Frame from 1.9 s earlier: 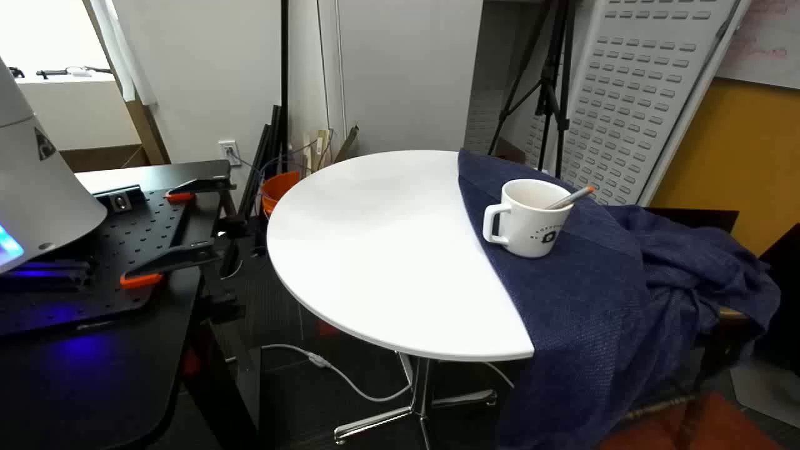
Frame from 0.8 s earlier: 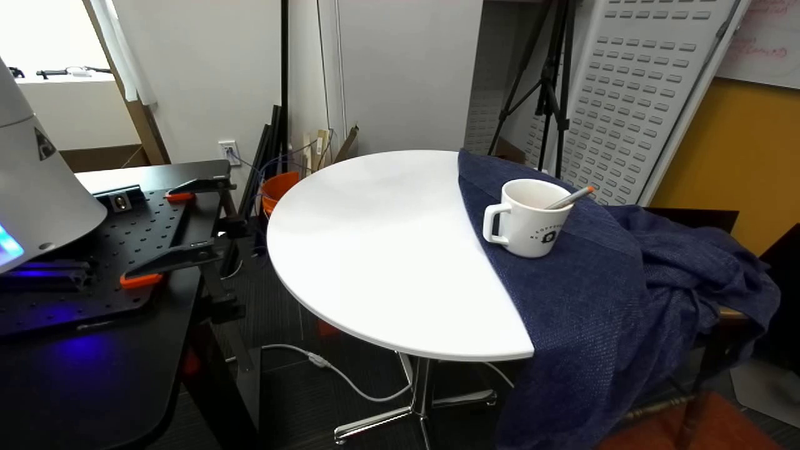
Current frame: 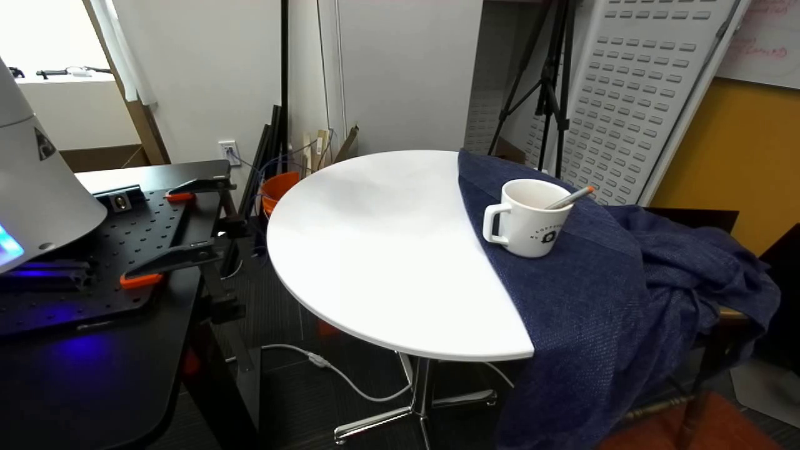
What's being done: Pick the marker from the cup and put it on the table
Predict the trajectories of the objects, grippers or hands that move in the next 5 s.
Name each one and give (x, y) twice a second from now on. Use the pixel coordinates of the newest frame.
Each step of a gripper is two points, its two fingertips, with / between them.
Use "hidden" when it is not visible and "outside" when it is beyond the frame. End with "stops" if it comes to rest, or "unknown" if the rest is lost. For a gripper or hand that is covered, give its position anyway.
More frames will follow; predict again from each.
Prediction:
gripper: outside outside outside outside/(516, 0) (536, 52)/(532, 48) (529, 89)/(527, 78) (526, 98)/(529, 84) (524, 111)/(533, 97) (550, 128)/(554, 113) (563, 162)/(565, 143) (578, 178)/(579, 155)

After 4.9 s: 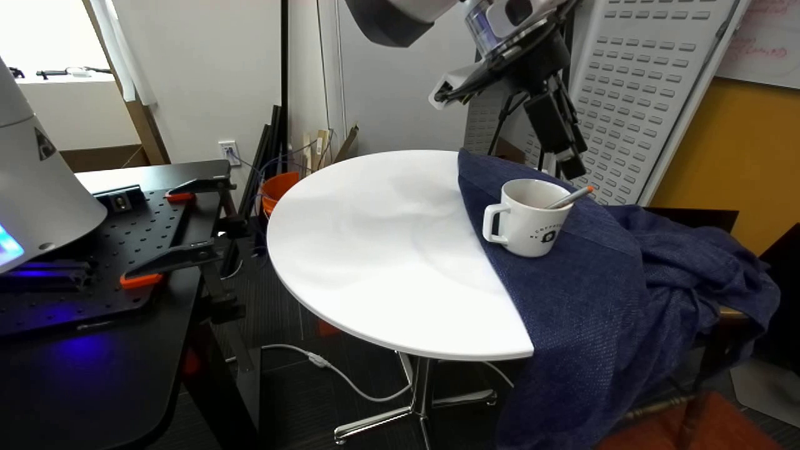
grey marker with orange cap: (556, 206) (556, 206) (556, 206) (556, 206) (556, 205) (557, 199) (554, 185) (548, 168) (539, 144) (531, 117) (525, 92)
gripper: (576, 174)/(577, 152) (583, 186)/(583, 163) (587, 198)/(588, 176) (590, 205)/(591, 190) (591, 204)/(591, 197) (592, 196)/(593, 193) (596, 175)/(596, 172) (592, 152)/(592, 150) (587, 119)/(588, 117) (578, 79)/(580, 78) (577, 32)/(578, 33)

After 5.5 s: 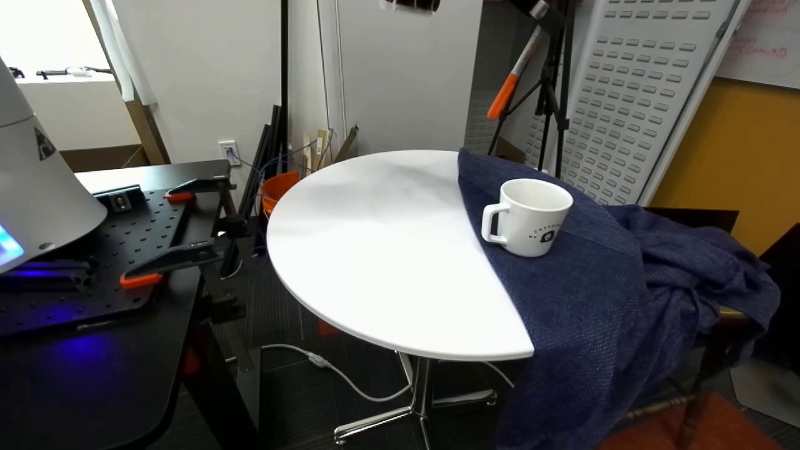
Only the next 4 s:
grey marker with orange cap: (519, 69) (492, 88) (466, 111) (445, 113) (427, 114) (419, 116) (414, 120) (395, 170) (394, 174)
gripper: (558, 30)/(557, 30) (525, 56)/(523, 56) (498, 88)/(495, 87) (473, 98)/(469, 97) (453, 100)/(450, 100) (447, 108)/(443, 108) (439, 114)/(434, 114) (447, 112)/(425, 112) (462, 100)/(426, 101)

